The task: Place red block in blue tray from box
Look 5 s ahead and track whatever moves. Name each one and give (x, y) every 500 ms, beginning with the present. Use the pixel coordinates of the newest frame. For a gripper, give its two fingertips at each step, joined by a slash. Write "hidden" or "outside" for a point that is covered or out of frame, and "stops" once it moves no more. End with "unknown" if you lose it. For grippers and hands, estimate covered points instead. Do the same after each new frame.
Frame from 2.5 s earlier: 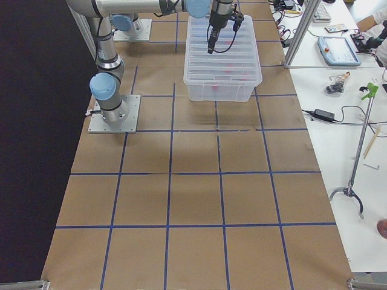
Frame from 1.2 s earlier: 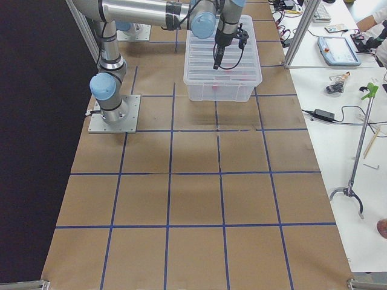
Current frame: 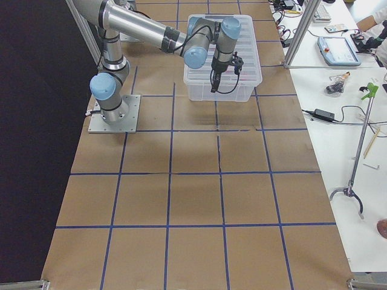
clear plastic box lid: (222, 48) (222, 53) (222, 58) (222, 68) (222, 72) stops
robot's left gripper: outside outside outside outside outside (217, 3)/(203, 4) (221, 17)/(207, 17) (223, 31)/(209, 31) (222, 40)/(210, 41) (221, 46)/(209, 46) (218, 46)/(213, 46)
robot's right gripper: (214, 79)/(213, 91) (213, 84)/(212, 97) (214, 96)/(215, 110) (213, 106)/(215, 121) (212, 112)/(214, 127) (215, 103)/(215, 118) (219, 67)/(217, 81) (220, 36)/(216, 49) (217, 35)/(214, 48) (216, 37)/(213, 50) (215, 38)/(212, 51)

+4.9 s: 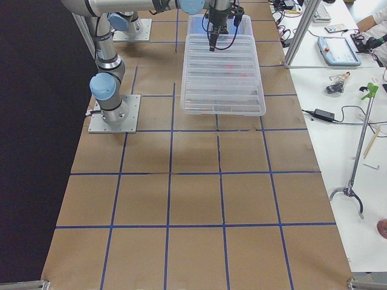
clear plastic box lid: (222, 73) (222, 73) (222, 73) (222, 73) (222, 73) (222, 73) (222, 71) (222, 64) (221, 57) (221, 51) (221, 49)
robot's left gripper: (218, 47)/(212, 47) (221, 40)/(216, 40) (221, 21)/(216, 21) (220, 7)/(215, 7) (216, 9)/(211, 9) (215, 20)/(211, 20) (216, 25)/(211, 25) (217, 24)/(211, 24) (221, 13)/(209, 13) (221, 1)/(209, 3) outside
robot's right gripper: (215, 38)/(212, 51) (215, 38)/(211, 50) (215, 40)/(212, 52) (218, 57)/(218, 70) (219, 96)/(219, 111) (214, 122)/(213, 137) (215, 116)/(214, 132) (214, 108)/(213, 123) (214, 96)/(213, 111) (215, 85)/(215, 99) (218, 67)/(218, 81)

